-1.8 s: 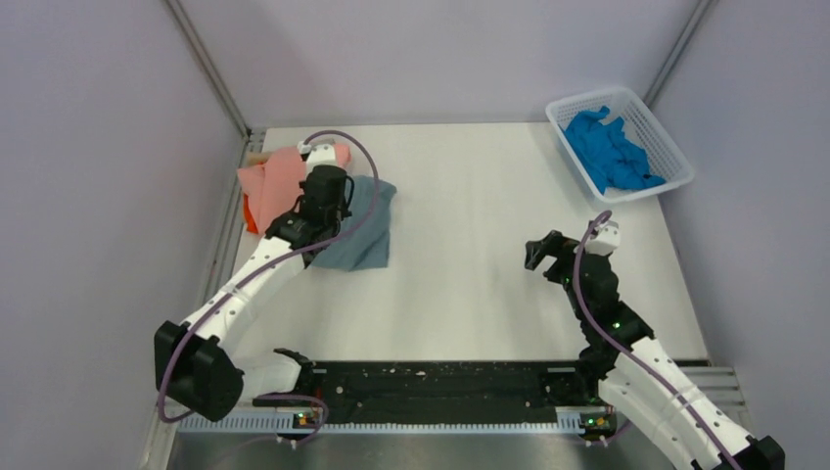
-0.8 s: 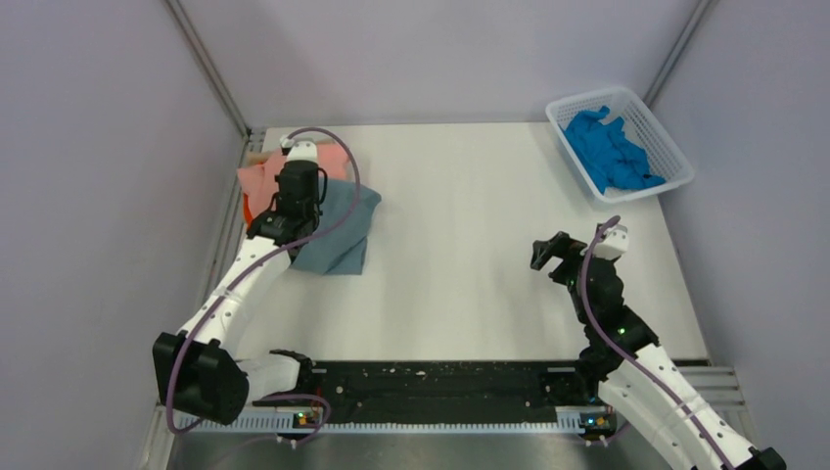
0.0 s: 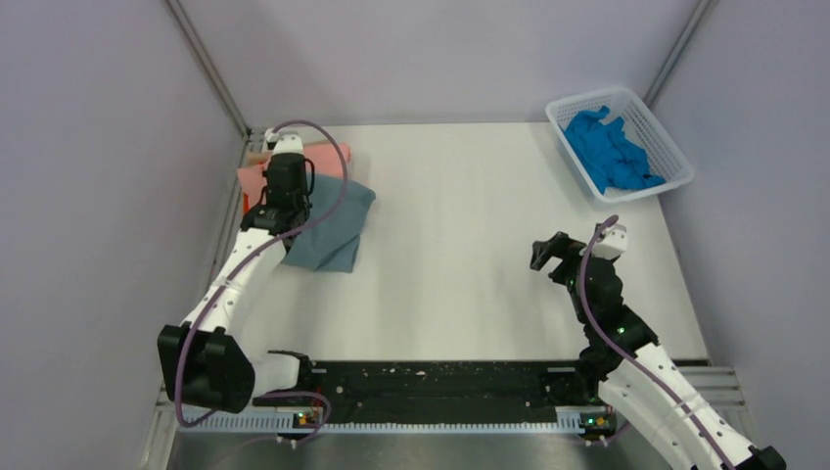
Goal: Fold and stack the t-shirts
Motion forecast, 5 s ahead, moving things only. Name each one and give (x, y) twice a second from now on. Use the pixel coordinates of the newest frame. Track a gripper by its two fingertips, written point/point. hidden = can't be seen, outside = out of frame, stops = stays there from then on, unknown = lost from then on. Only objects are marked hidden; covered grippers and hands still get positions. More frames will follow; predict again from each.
grey-blue t-shirt: (327, 225) (319, 210) (318, 201) (316, 191) (308, 193) (299, 195) (294, 198) (290, 197) (289, 195) (289, 195) (287, 186)
robot's left gripper: (286, 193)/(286, 193) (277, 169)/(277, 169) (278, 133)/(278, 133) (273, 143)/(273, 143) (268, 160)/(268, 160) (246, 176)/(246, 176) (245, 193)/(259, 170) (288, 156)/(321, 139) (311, 159)/(345, 157) (313, 162)/(318, 162) (301, 150)/(302, 150)

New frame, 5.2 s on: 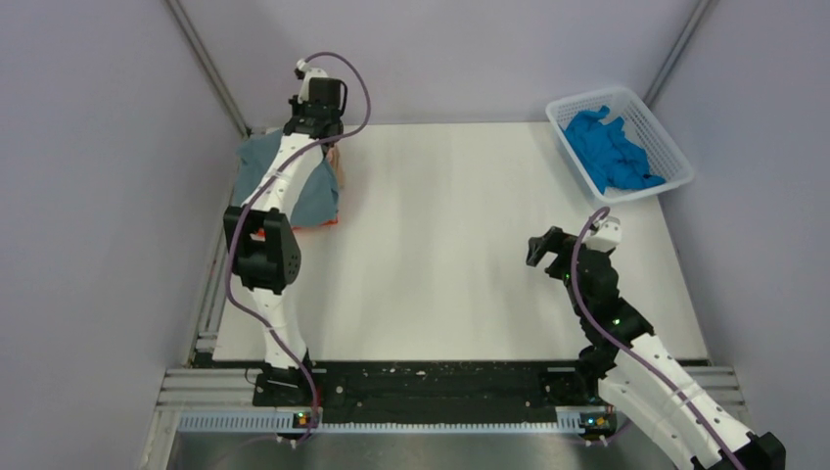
robot's left gripper: (295, 133)/(296, 133) (301, 144)/(332, 147) (281, 143)/(317, 134) (281, 156)/(318, 139) (310, 217)/(344, 204) (329, 173)/(364, 171) (323, 187)/(351, 191) (333, 191)/(336, 192) (312, 165)/(312, 165) (302, 145)/(302, 145) (319, 159)/(345, 151)

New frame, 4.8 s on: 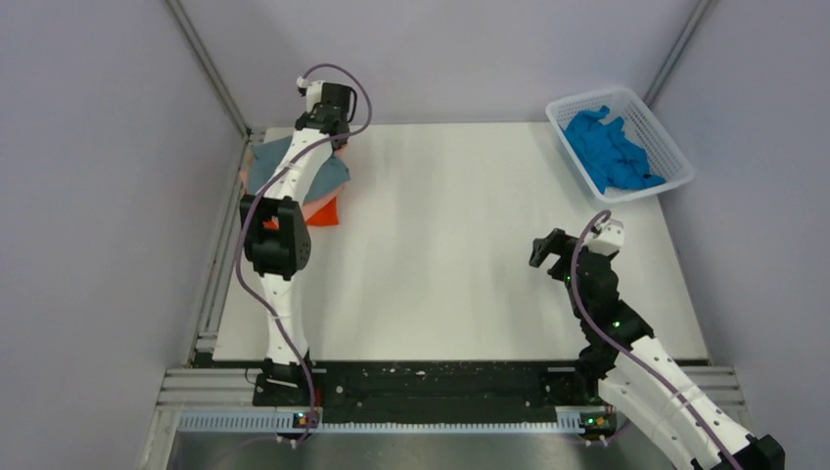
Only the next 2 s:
robot's left gripper: (319, 149)/(323, 147) (332, 153)/(365, 146) (327, 119)/(361, 111) (330, 157)/(359, 145) (311, 147)/(345, 132)

